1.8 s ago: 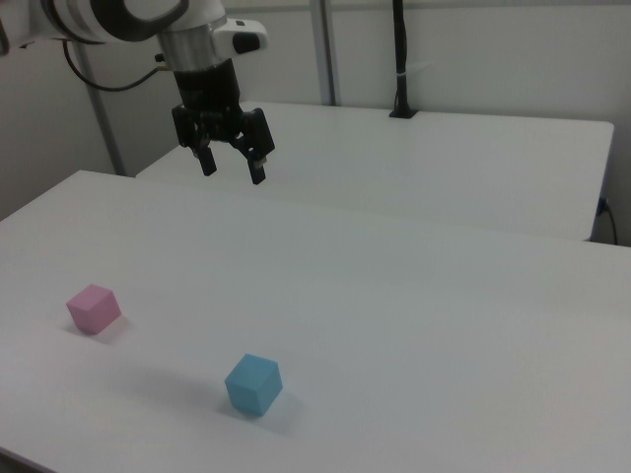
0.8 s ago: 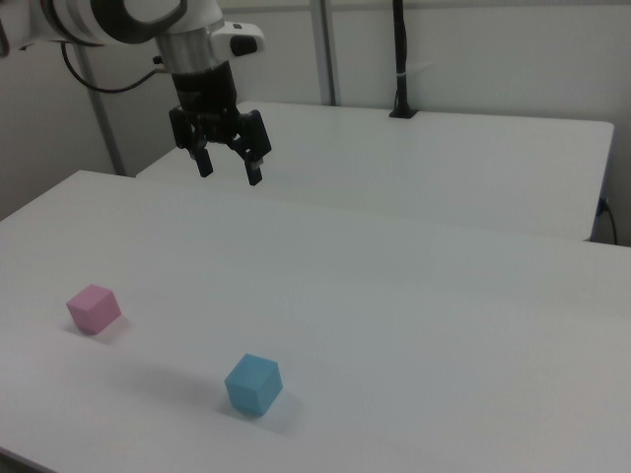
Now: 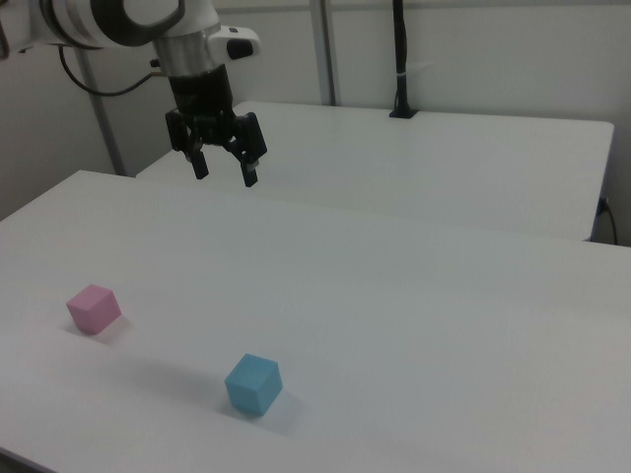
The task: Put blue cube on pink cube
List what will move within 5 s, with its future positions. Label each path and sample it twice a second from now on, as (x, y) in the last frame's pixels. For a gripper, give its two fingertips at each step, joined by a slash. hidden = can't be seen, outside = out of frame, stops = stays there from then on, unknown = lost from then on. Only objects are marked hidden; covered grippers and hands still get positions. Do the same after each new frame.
gripper: (251, 184)/(206, 178) (251, 185)/(206, 178) (250, 184)/(205, 178) (250, 185)/(206, 177) (254, 185)/(210, 179) (250, 194)/(206, 188) (258, 224)/(208, 218) (257, 281)/(207, 271) (266, 332)/(221, 316) (276, 346)/(233, 330) (278, 370)/(235, 354)

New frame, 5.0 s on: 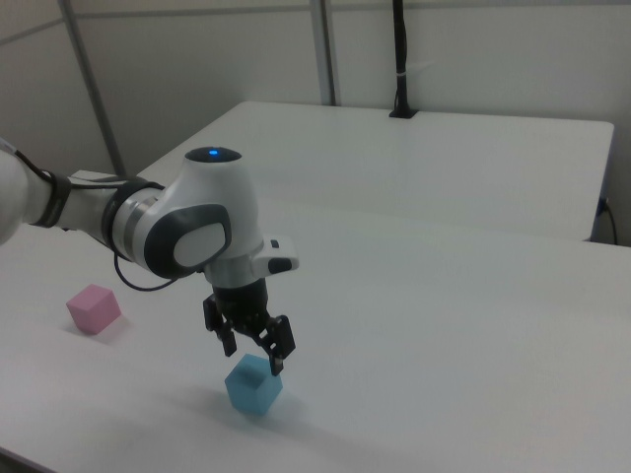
blue cube: (253, 384) (252, 375) (250, 365) (240, 327) (221, 255) (188, 230) (153, 217) (123, 236) (93, 255) (84, 267) (84, 276)
gripper: (278, 371)/(235, 355) (280, 384)/(236, 369) (271, 384)/(245, 375) (257, 335)/(230, 327) (232, 257)/(206, 248) (218, 221)/(192, 213) (164, 216)/(141, 209) (109, 236)/(88, 228) (96, 257)/(75, 248) (97, 273)/(77, 264) (96, 280)/(77, 272)

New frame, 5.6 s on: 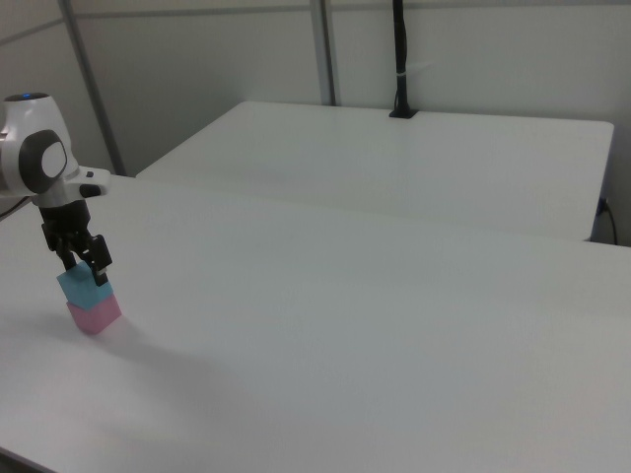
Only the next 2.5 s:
gripper: (102, 283)/(74, 272) (117, 270)/(90, 257) (171, 215)/(146, 200) (227, 195)/(199, 179) (271, 177)/(224, 171) (260, 171)/(213, 162)

